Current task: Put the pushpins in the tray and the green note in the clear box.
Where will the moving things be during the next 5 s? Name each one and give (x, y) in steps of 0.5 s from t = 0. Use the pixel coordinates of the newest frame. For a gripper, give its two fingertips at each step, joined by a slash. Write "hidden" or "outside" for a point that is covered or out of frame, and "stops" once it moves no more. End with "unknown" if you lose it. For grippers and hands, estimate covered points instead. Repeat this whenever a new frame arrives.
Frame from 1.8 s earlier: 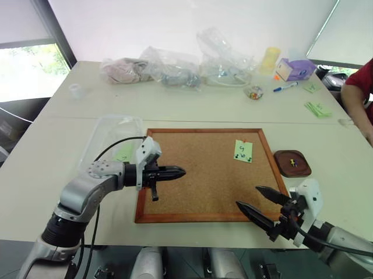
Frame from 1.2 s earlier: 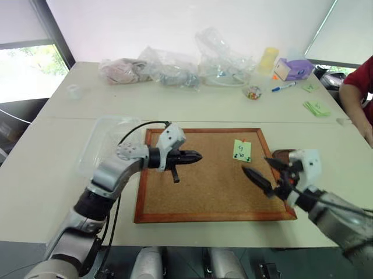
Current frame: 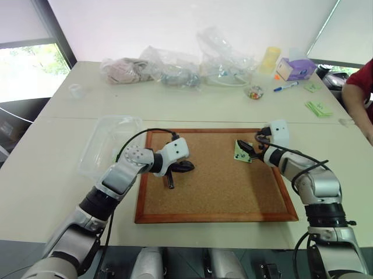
right gripper: (237, 140)/(256, 135) (238, 139)/(250, 136) (241, 138)/(245, 137) (259, 141)/(261, 140) (278, 152)/(280, 151) (285, 157)/(292, 156) (272, 154)/(294, 153) (240, 157)/(263, 152) (242, 160)/(263, 155) (244, 159)/(256, 156) (247, 158)/(249, 157)

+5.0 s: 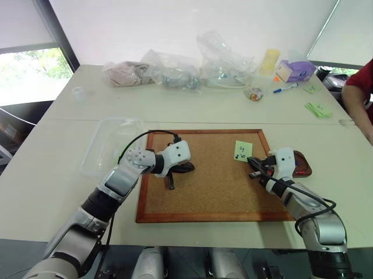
green sticky note: (244, 151) (242, 151) (241, 151) (241, 151) (241, 151) (242, 151) (242, 151) (242, 151) (248, 142) (255, 131) (252, 128)
red pushpin: (301, 173) hidden hidden hidden hidden (292, 158) (292, 158) (292, 158) hidden hidden hidden
left gripper: (195, 167)/(195, 169) (194, 168)/(194, 169) (194, 168)/(194, 169) (194, 168)/(194, 169) (194, 167)/(193, 169) (195, 168)/(194, 169) (195, 168)/(195, 169) (195, 168)/(195, 169) (209, 146)/(208, 148) (226, 119)/(224, 121) (245, 121)/(241, 124)
right gripper: (247, 158)/(249, 157) (279, 141)/(282, 141) (290, 157)/(292, 156) (283, 159)/(302, 159) (279, 140)/(307, 140) (238, 152)/(261, 146) (234, 155)/(241, 153) (235, 155)/(238, 154) (241, 146)/(243, 145) (247, 134)/(250, 133) (244, 131)/(246, 129)

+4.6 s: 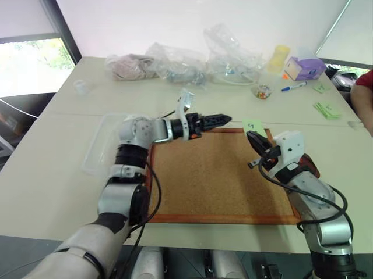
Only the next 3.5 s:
green sticky note: (255, 130) (251, 128) (246, 131) (242, 139) (238, 145) (234, 134) (230, 123) (141, 113)
left gripper: (232, 118)/(228, 121) (248, 122)/(244, 125) (251, 127)/(249, 129) (247, 135)/(246, 136) (245, 141)/(244, 142) (241, 130)/(240, 131) (237, 119)/(235, 120) (147, 110)/(146, 112)
right gripper: (247, 132)/(249, 131) (243, 130)/(245, 129) (252, 136)/(254, 135) (277, 151)/(280, 150) (293, 162)/(305, 161) (298, 149)/(320, 151) (304, 136)/(335, 140) (216, 165)/(234, 146)

